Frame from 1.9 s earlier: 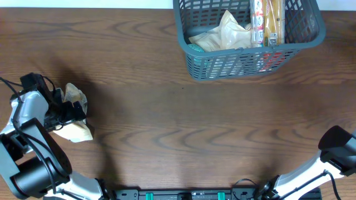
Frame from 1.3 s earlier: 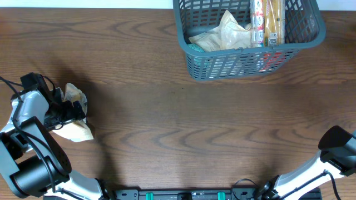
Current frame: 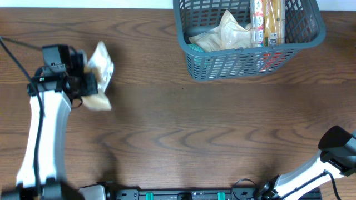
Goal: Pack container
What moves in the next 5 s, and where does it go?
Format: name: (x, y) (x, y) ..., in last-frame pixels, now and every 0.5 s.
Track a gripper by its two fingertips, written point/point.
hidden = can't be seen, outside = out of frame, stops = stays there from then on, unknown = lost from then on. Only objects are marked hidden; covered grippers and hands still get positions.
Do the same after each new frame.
cream paper pouch: (98, 78) (143, 28) (210, 16) (220, 21) (225, 33) (224, 37) stops
robot's left gripper: (88, 83)/(89, 83) (134, 28)/(135, 29) (197, 8)/(197, 8) (206, 17)/(206, 17) (201, 19)/(210, 20) (196, 16)/(210, 19) (119, 25)/(143, 28) (66, 64)/(113, 68) stops
robot's right gripper: outside outside outside outside outside (355, 46)/outside outside (343, 48)/outside (301, 91)/(339, 99) (287, 115)/(325, 118) (282, 127)/(317, 135)

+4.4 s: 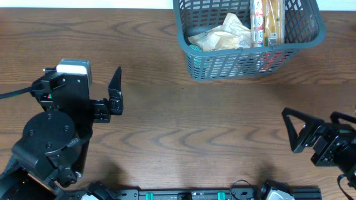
robot's right gripper: (291, 112)/(330, 115) (281, 127)/(316, 135) (282, 127)/(317, 135) (293, 106)/(334, 108) (288, 88)/(337, 76) (268, 85)/(307, 79) (270, 98)/(307, 97) (265, 101)/(299, 102) (264, 104)/(298, 105) (262, 106)/(294, 108) (257, 110)/(287, 112)

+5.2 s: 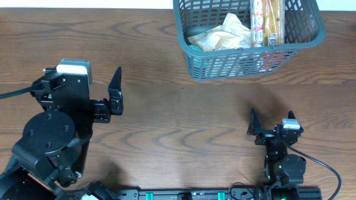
robot's left gripper: (64, 66)/(113, 70) (64, 66)/(113, 70) (64, 66)/(113, 70) (64, 66)/(113, 70) (57, 76)/(105, 79) (52, 89)/(98, 94) (76, 106)/(113, 111) (67, 110)/(104, 109) (76, 110)/(111, 112) (79, 108)/(113, 109) (83, 108)/(115, 110)

